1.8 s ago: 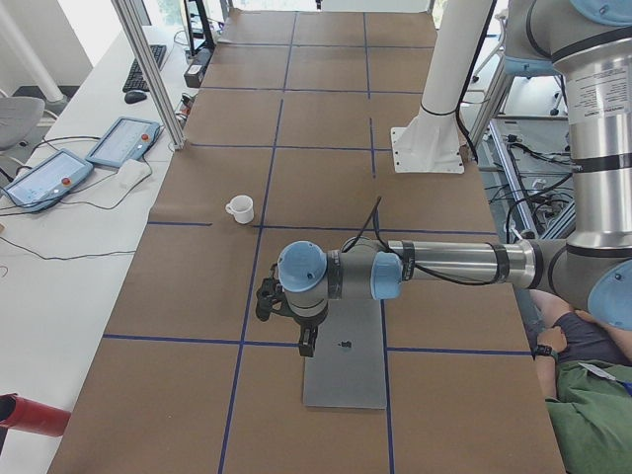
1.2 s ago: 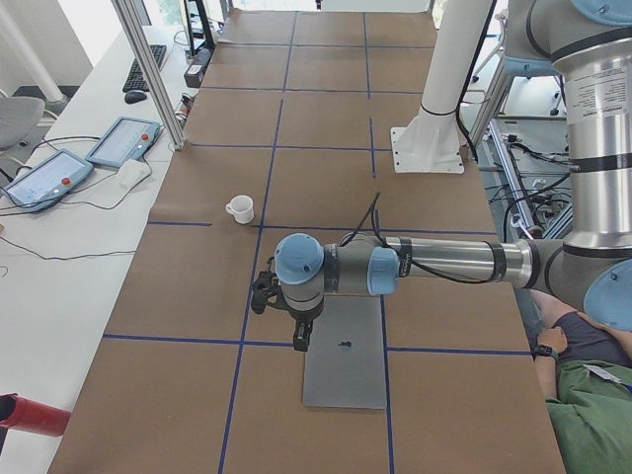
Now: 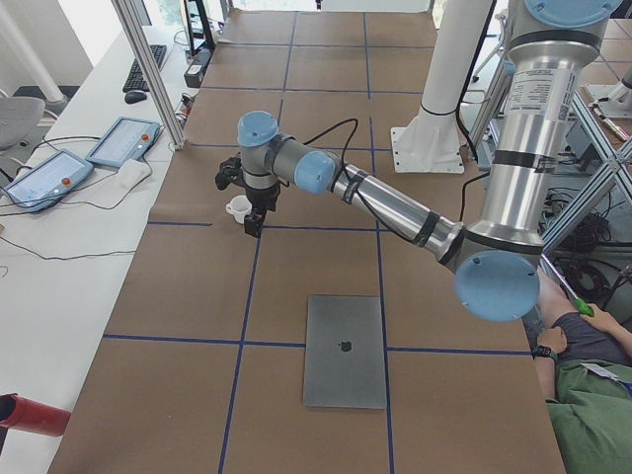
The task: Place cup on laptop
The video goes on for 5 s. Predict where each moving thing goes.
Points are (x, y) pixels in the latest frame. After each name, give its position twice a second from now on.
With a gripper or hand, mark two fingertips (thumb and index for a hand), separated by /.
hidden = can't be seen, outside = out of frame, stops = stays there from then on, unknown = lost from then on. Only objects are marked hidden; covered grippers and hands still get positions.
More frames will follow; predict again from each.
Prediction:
white cup: (241, 208) (241, 208) (241, 208) (241, 208) (241, 208) (242, 208) (242, 208) (247, 210) (257, 218) (267, 226) (314, 268)
human hand on the right: (580, 315)/(589, 304) (588, 320)/(596, 310) (574, 310)/(580, 300) (571, 307)/(578, 297) (572, 307)/(579, 297) (574, 309)/(581, 299) (577, 311)/(585, 301) (581, 314)/(589, 304) (588, 318)/(596, 309) (595, 322)/(603, 314) (597, 320)/(604, 314)
robot's left gripper: (262, 226)/(275, 203) (253, 204)/(263, 183) (235, 197)/(243, 177) (218, 206)/(225, 186) (226, 214)/(233, 195) (230, 218)/(236, 199) (230, 221)/(235, 205) (228, 210)/(229, 206) (221, 199)/(222, 196) (246, 226)/(247, 222) (297, 274)/(297, 269)

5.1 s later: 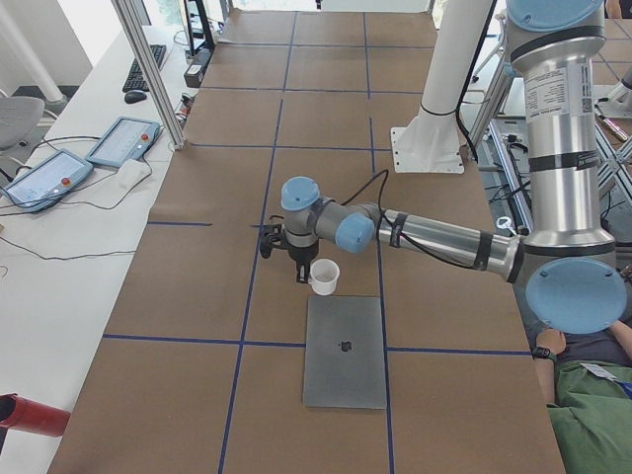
white cup: (323, 276) (330, 298) (337, 320) (343, 341) stops
robot's left gripper: (305, 283)/(305, 278) (318, 323)/(318, 318) (322, 348)/(322, 343) (325, 346)/(325, 341) (325, 346)/(325, 341) (326, 349)/(326, 343) (326, 352)/(327, 330) (319, 339)/(321, 308) (295, 324)/(299, 294) (252, 331)/(261, 298) (263, 348)/(270, 312)

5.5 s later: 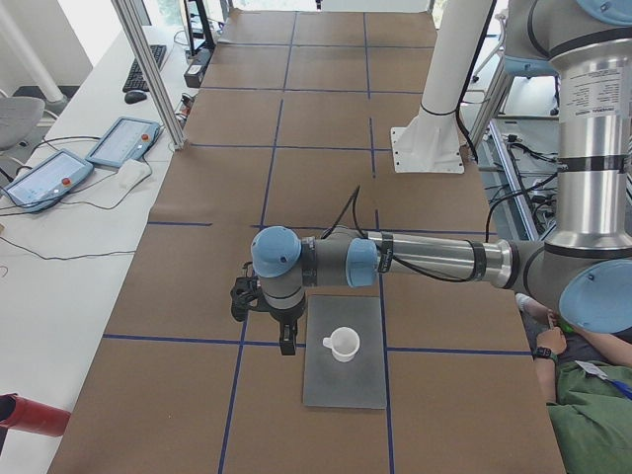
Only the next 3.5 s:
human hand on the left: (560, 330)/(554, 327) (558, 326)/(551, 322) (557, 323)/(548, 317) (556, 320)/(545, 313) (556, 319)/(545, 314) (556, 319)/(545, 314) (555, 316)/(545, 311) (554, 313)/(545, 308)

